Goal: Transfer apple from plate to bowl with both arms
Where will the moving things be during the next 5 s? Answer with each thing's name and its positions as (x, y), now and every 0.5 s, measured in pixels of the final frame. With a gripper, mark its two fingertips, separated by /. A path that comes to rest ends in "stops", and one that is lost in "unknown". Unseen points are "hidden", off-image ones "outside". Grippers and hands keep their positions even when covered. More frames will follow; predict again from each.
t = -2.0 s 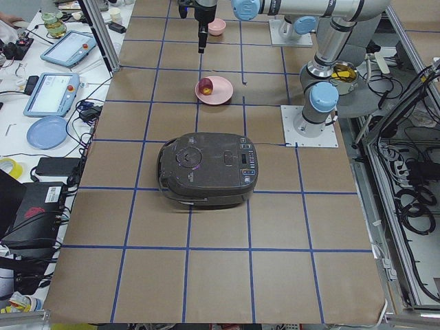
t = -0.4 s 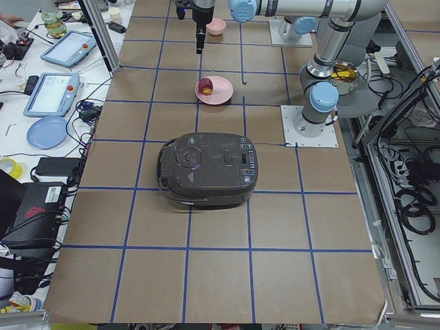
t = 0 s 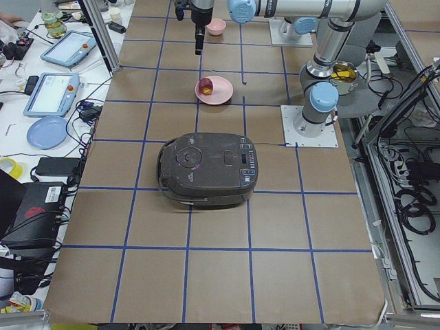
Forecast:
red apple: (206, 86) (206, 86) (206, 86) (206, 86) (206, 86) (206, 86) (204, 84) (201, 80) (200, 72) (202, 63) (206, 54)
left gripper: (198, 55)/(199, 49) (200, 61)/(201, 54) (203, 69)/(203, 62) (205, 76)/(205, 70) (205, 83)/(205, 77) (204, 89)/(205, 83) (203, 89)/(203, 83) (201, 85)/(201, 79) (199, 78)/(200, 72) (203, 69)/(203, 63) (207, 60)/(206, 54)
right gripper: outside outside outside outside outside (212, 25)/(213, 22) (211, 29)/(212, 26) (210, 35)/(210, 32) (215, 47)/(215, 44) outside outside

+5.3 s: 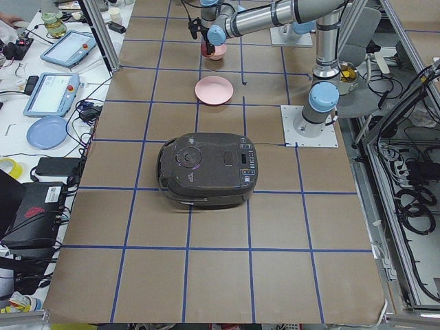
left gripper: (210, 54)/(208, 48) (214, 53)/(212, 47) (218, 52)/(215, 46) (212, 56)/(210, 51) (203, 62)/(203, 56) (199, 60)/(200, 54) (199, 51)/(201, 45) stops

